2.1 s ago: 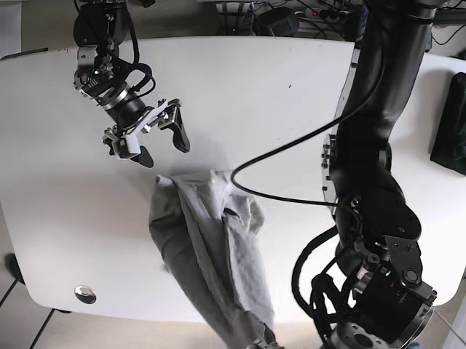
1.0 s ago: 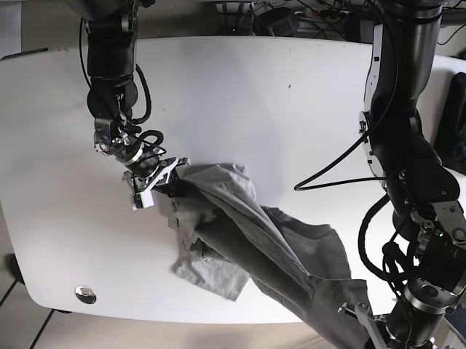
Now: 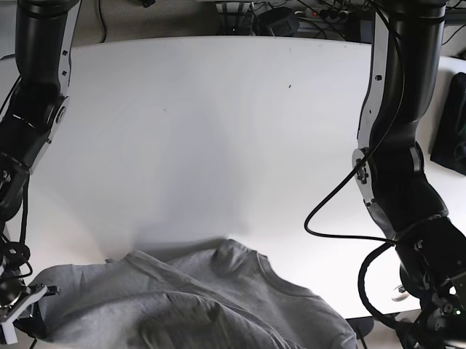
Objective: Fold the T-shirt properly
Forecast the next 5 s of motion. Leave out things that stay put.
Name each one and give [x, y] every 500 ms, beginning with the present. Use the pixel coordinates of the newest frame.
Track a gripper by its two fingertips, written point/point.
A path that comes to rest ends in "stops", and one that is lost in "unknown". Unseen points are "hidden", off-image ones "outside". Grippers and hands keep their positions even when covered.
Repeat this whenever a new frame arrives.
grey printed T-shirt: [197, 302] [213, 232] [238, 197] [253, 176] [253, 169] [259, 152] [267, 127] [261, 135] [246, 153] [195, 188] [204, 202]
robot's left gripper: outside [366, 266]/[365, 266] [395, 168]/[395, 168] [386, 203]/[362, 190] [263, 191]/[242, 179] [267, 131]/[251, 120] [282, 114]/[268, 101] [322, 144]/[305, 136] [306, 145]/[290, 137] [229, 108]/[216, 94] [209, 102]/[191, 83]
robot's right gripper: [43, 336]/[41, 337] [97, 166]/[95, 166] [195, 115]/[193, 116] [228, 105]/[194, 131] [205, 189]/[169, 209] [209, 222]/[173, 240] [259, 202]/[227, 219] [256, 197]/[235, 208] [200, 236]/[198, 236] [145, 267]/[142, 268] [145, 259]/[142, 260]

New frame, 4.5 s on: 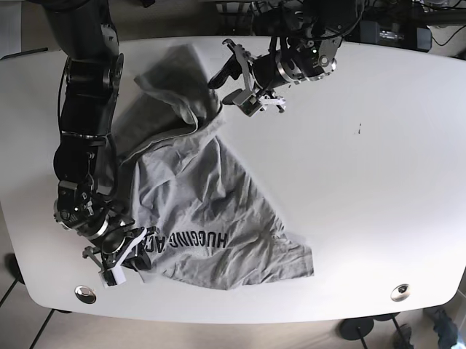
grey printed T-shirt: [195, 188] [204, 202] [213, 217] [222, 212] [230, 194] [239, 177] [242, 165] [245, 156] [246, 150] stops
robot's left gripper: [229, 108]/[216, 94] [209, 102]/[191, 83] [276, 147]/[276, 147] outside [380, 253]/[380, 253] [377, 140]/[377, 139] [408, 108]/[405, 107] [416, 139]/[398, 135] [422, 121]/[408, 118] [451, 152]/[432, 151] [401, 181]/[381, 183]
robot's right gripper: [145, 267]/[142, 268] [145, 259]/[142, 260] [141, 274]/[139, 275] outside [130, 262]/[128, 263] [132, 139]/[130, 140] [138, 104]/[136, 105] [138, 148]/[98, 154] [112, 189]/[80, 186] [128, 187]/[113, 185] [122, 184]/[120, 184]

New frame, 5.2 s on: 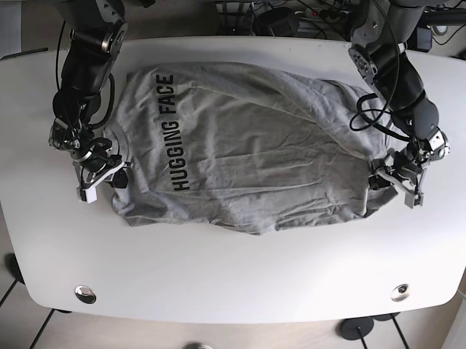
grey printed T-shirt: [246, 150] [248, 150] [250, 158] [251, 220] [257, 282] [264, 217] [259, 167] [253, 159] [252, 157] [246, 151] [240, 144]
robot's left gripper: [394, 188]/[375, 191] [389, 195]/[389, 195] [409, 232]/[409, 232] [411, 312]/[411, 312] outside [443, 189]/[443, 189] [446, 126]/[446, 126] [445, 119]/[444, 119] [445, 120]/[444, 120] [443, 119]/[443, 119] [435, 93]/[435, 93]
robot's right gripper: [123, 184]/[121, 184] [123, 187]/[121, 187] [116, 192]/[113, 193] [84, 271]/[82, 272] outside [129, 151]/[127, 151] [129, 96]/[126, 96] [138, 103]/[109, 108] [137, 103]/[110, 106] [130, 105]/[129, 105] [108, 80]/[107, 80]

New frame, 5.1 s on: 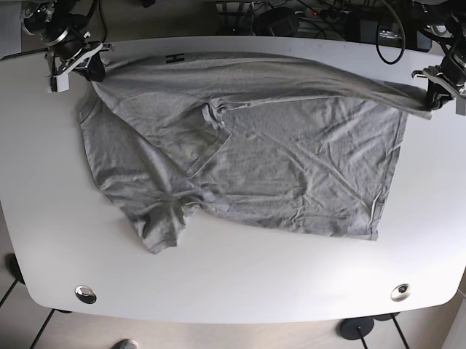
grey printed T-shirt: [239, 142] [229, 142] [226, 142] [230, 139] [237, 133] [243, 126] [245, 125] [245, 125] [246, 125] [246, 125] [246, 113]
robot's left gripper: [435, 108]/[435, 108] [409, 138]/[409, 138] [420, 140]/[400, 134] [399, 114]/[393, 113] [419, 81]/[416, 80] [436, 90]/[416, 87] [421, 163]/[400, 158] [402, 194]/[383, 194] [433, 201]/[414, 203] [413, 187]/[393, 191] [377, 197]/[376, 197]
robot's right gripper: [100, 80]/[99, 80] [89, 84]/[88, 84] [97, 85]/[70, 82] [94, 72]/[66, 69] [97, 67]/[91, 67] [108, 69]/[73, 71] [108, 136]/[72, 140] [138, 191]/[107, 191] [150, 189]/[135, 189] [144, 187]/[142, 187] [139, 190]/[137, 191]

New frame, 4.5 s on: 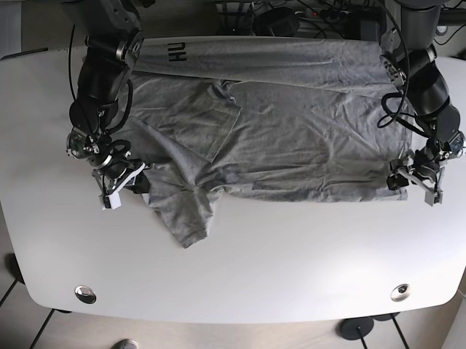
grey printed T-shirt: [246, 125] [246, 113] [246, 100] [246, 89] [246, 83] [246, 83] [246, 82] [246, 81] [249, 90] [247, 116] [241, 137]
robot's left gripper: [413, 187]/[393, 191] [377, 197]/[376, 197] [405, 190]/[404, 190] [410, 132]/[409, 132] [424, 127]/[407, 124] [413, 119]/[397, 115] [409, 117]/[393, 113] [408, 116]/[392, 113] [404, 124]/[393, 121] [393, 148]/[384, 148] [431, 163]/[409, 164]
robot's right gripper: [144, 187]/[142, 187] [139, 190]/[137, 191] [107, 177]/[105, 178] [101, 106]/[99, 106] [130, 98]/[91, 106] [164, 136]/[131, 142] [160, 131]/[158, 132] [124, 77]/[102, 80] [157, 82]/[144, 85] [147, 149]/[139, 149] [125, 149]/[114, 153]

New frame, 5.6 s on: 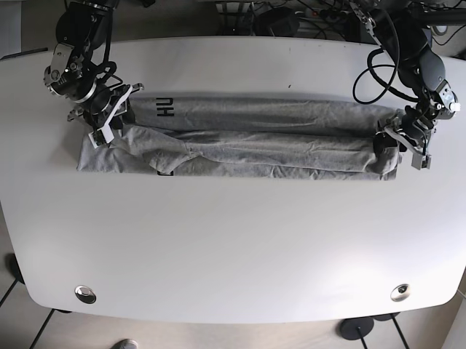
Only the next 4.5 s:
grey printed T-shirt: [240, 137] [222, 143] [207, 148] [202, 148] [202, 148] [202, 148] [201, 148] [203, 148] [208, 148] [229, 148]
robot's left gripper: [397, 153]/[379, 154] [393, 155]/[390, 155] [278, 163]/[275, 161] [257, 177]/[241, 169] [282, 198]/[265, 187] [313, 154]/[313, 154] [310, 154]/[309, 154] [309, 154]/[309, 154] [295, 154]/[294, 154] [290, 154]/[290, 154]
robot's right gripper: [131, 124]/[121, 127] [134, 135]/[125, 136] [136, 135]/[126, 137] [139, 135]/[129, 137] [137, 137]/[127, 140] [101, 157]/[66, 154] [120, 154]/[95, 148] [121, 159]/[118, 158] [140, 161]/[136, 163] [235, 155]/[232, 157]

